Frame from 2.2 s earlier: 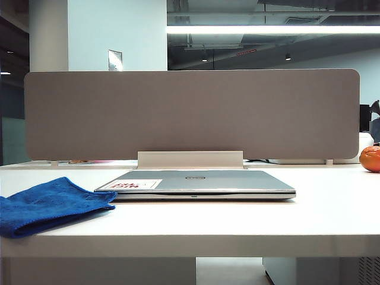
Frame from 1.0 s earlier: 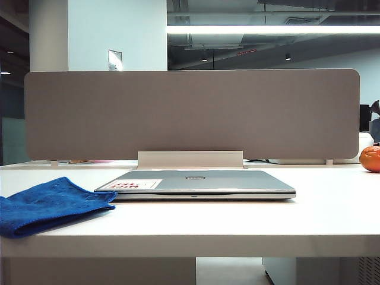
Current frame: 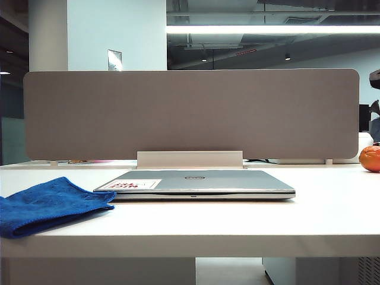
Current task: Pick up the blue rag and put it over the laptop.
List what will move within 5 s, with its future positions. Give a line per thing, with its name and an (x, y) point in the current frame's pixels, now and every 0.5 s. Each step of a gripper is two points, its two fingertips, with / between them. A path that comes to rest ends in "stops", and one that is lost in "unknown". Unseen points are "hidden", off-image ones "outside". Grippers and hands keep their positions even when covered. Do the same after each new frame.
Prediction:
blue rag: (49, 207) (49, 207) (49, 207) (49, 207) (49, 207) (49, 207) (49, 207) (50, 207) (58, 192) (82, 157) (129, 122)
robot's left gripper: outside outside outside (17, 135)/(23, 133) outside outside outside outside (15, 174)/(15, 174) (77, 99)/(78, 98) (126, 57)/(126, 57)

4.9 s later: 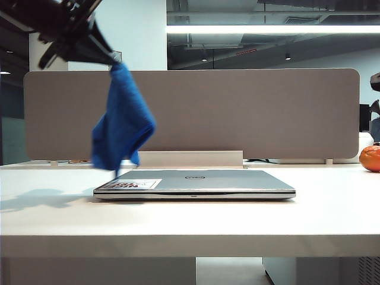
blue rag: (121, 122) (174, 125) (218, 128) (210, 155) (189, 166) (184, 172) stops
robot's left gripper: (120, 63)/(120, 63) (170, 69)/(170, 69) (224, 58)/(224, 58) (177, 120)/(178, 119) (145, 142)/(158, 138) (118, 152)/(147, 151) (116, 122)/(127, 123) (112, 97)/(112, 97) (97, 33)/(97, 33) outside outside

